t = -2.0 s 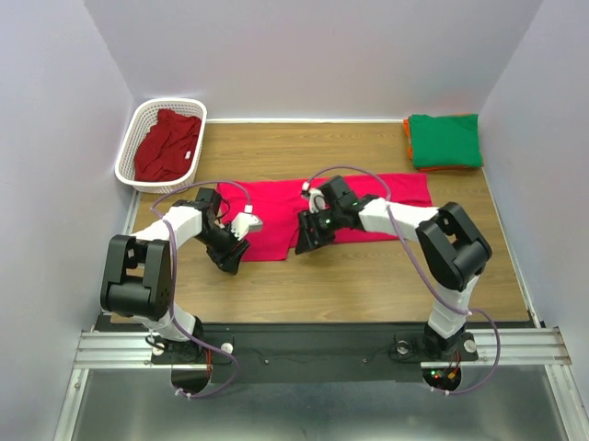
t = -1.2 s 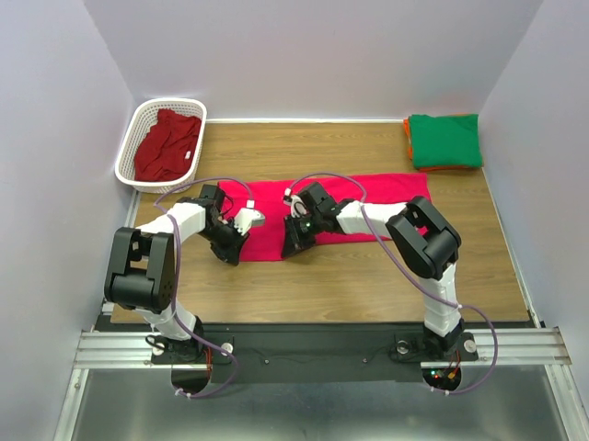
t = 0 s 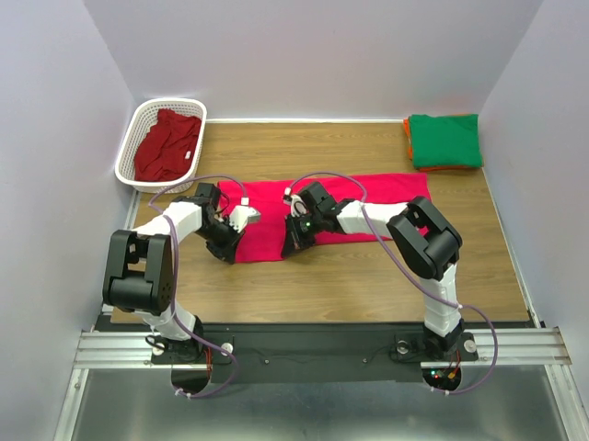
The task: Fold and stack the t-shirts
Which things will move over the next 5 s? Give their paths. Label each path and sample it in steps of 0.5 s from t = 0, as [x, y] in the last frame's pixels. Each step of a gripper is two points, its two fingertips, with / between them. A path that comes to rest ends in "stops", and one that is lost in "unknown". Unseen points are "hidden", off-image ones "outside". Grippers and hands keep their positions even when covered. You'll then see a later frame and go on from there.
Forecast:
bright pink t-shirt: [323, 213] [325, 213] [326, 213] [326, 213] [326, 213] [326, 213] [326, 213] [327, 211] [300, 224] [291, 228] [291, 228]
robot's left gripper: [234, 262]/[234, 262] [233, 228]/[233, 228] [233, 206]/[233, 206] [237, 194]/[237, 194] [236, 208]/[236, 208] [229, 212]/[235, 216] [239, 213]/[245, 216] [242, 229]/[244, 230] [236, 159]/[242, 162] [260, 177]/[266, 180] [255, 175]/[262, 178]
robot's right gripper: [281, 256]/[281, 256] [277, 226]/[277, 226] [279, 211]/[279, 211] [284, 203]/[284, 203] [283, 205]/[283, 205] [289, 207]/[299, 207] [377, 186]/[384, 185] [389, 208]/[389, 207] [333, 255]/[335, 253] [329, 228]/[330, 227] [294, 158]/[297, 157]

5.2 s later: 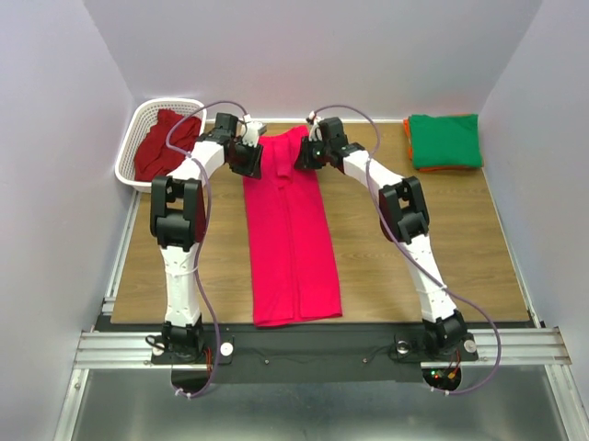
bright pink t-shirt: [291, 228] [294, 221] [302, 211] [305, 204] [305, 204] [305, 204] [305, 204] [305, 204] [305, 204] [306, 203] [306, 185]
robot's left gripper: [255, 175]/[262, 177] [269, 174]/[276, 176] [281, 163]/[288, 165] [281, 157]/[291, 160] [249, 99]/[267, 113] [247, 225]/[251, 242] [256, 264]/[255, 282] [265, 277]/[261, 294] [269, 282]/[265, 296] [269, 281]/[269, 281] [273, 246]/[273, 246]
robot's right gripper: [294, 166]/[297, 165] [313, 161]/[317, 162] [329, 149]/[333, 149] [324, 142]/[334, 143] [334, 120]/[356, 107] [338, 267]/[342, 244] [342, 278]/[343, 259] [339, 293]/[337, 276] [338, 291]/[337, 281] [341, 285]/[341, 285] [347, 236]/[347, 236]

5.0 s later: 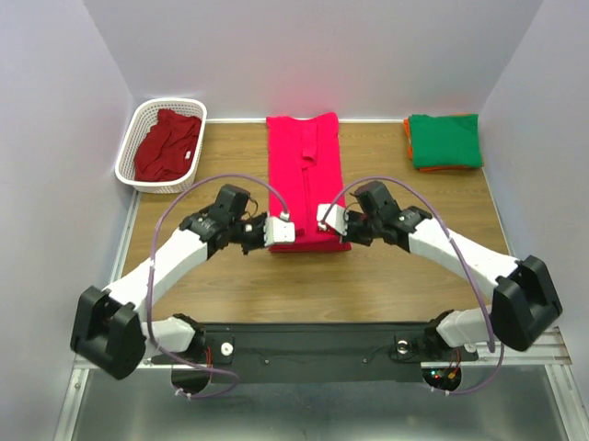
bright pink t-shirt: [306, 184] [306, 175] [305, 169] [305, 169] [305, 169] [304, 168] [304, 181] [313, 243] [312, 243] [314, 233] [318, 226]
robot's left gripper: [272, 241]/[272, 241] [275, 187]/[275, 187] [270, 167]/[271, 170] [260, 170]/[264, 191] [277, 211]/[277, 229] [275, 216]/[275, 216] [273, 201]/[273, 201] [268, 261]/[268, 261] [274, 216]/[274, 216] [281, 202]/[281, 202] [284, 190]/[284, 190]
robot's right gripper: [347, 233]/[347, 233] [340, 189]/[340, 189] [333, 174]/[334, 165] [348, 191]/[351, 178] [339, 228]/[339, 217] [338, 217]/[338, 217] [347, 204]/[347, 204] [357, 259]/[357, 259] [356, 221]/[356, 221] [353, 212]/[353, 212] [357, 198]/[357, 198]

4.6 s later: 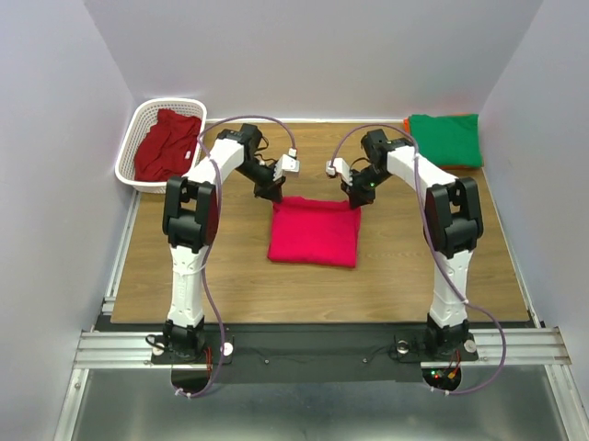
bright pink t-shirt: [315, 232] [318, 224] [325, 221] [332, 213] [335, 209] [336, 206] [337, 202] [337, 202] [336, 200] [338, 200] [346, 190]
robot's left gripper: [282, 202]/[282, 202] [287, 190]/[287, 190] [289, 177]/[292, 190] [282, 175]/[288, 185] [312, 182]/[316, 184] [300, 182]/[303, 180] [327, 159]/[338, 174] [357, 219]/[358, 239] [362, 227]/[362, 227] [366, 218]/[366, 218] [365, 218]/[365, 218]
robot's right gripper: [352, 208]/[352, 208] [359, 200]/[359, 200] [365, 205]/[365, 205] [361, 186]/[370, 174] [349, 177]/[353, 177] [347, 182]/[350, 185] [372, 155]/[383, 160] [386, 208]/[401, 224] [379, 209]/[391, 227] [364, 203]/[372, 219] [358, 199]/[359, 200]

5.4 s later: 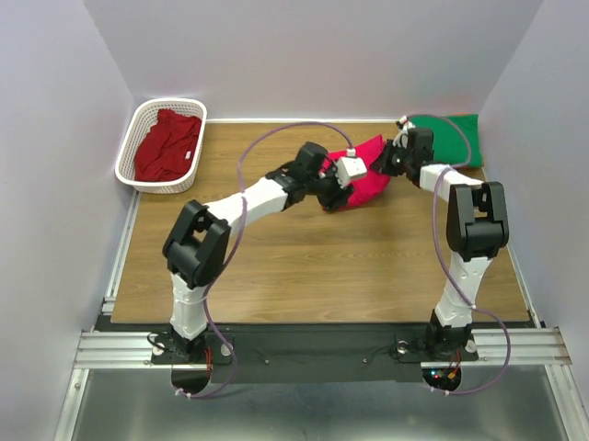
bright pink t-shirt: [355, 175] [383, 146] [400, 127] [406, 116] [419, 112] [440, 130] [449, 135] stops
robot's left gripper: [342, 190]/[348, 204] [312, 187]/[325, 209] [311, 190]/[324, 211] [311, 190]/[324, 212] [311, 191]/[324, 212] [312, 190]/[325, 211] [304, 187]/[318, 206] [290, 170]/[308, 187] [280, 165]/[300, 177] [266, 143]/[288, 156] [247, 177]/[270, 191]
robot's right gripper: [371, 167]/[372, 167] [401, 132]/[401, 132] [411, 115]/[411, 115] [415, 100]/[415, 99] [435, 95]/[436, 95] [462, 124]/[463, 124] [464, 122]/[491, 120] [464, 93]/[486, 100] [457, 115]/[478, 122] [451, 102]/[477, 104] [417, 173]/[445, 168]

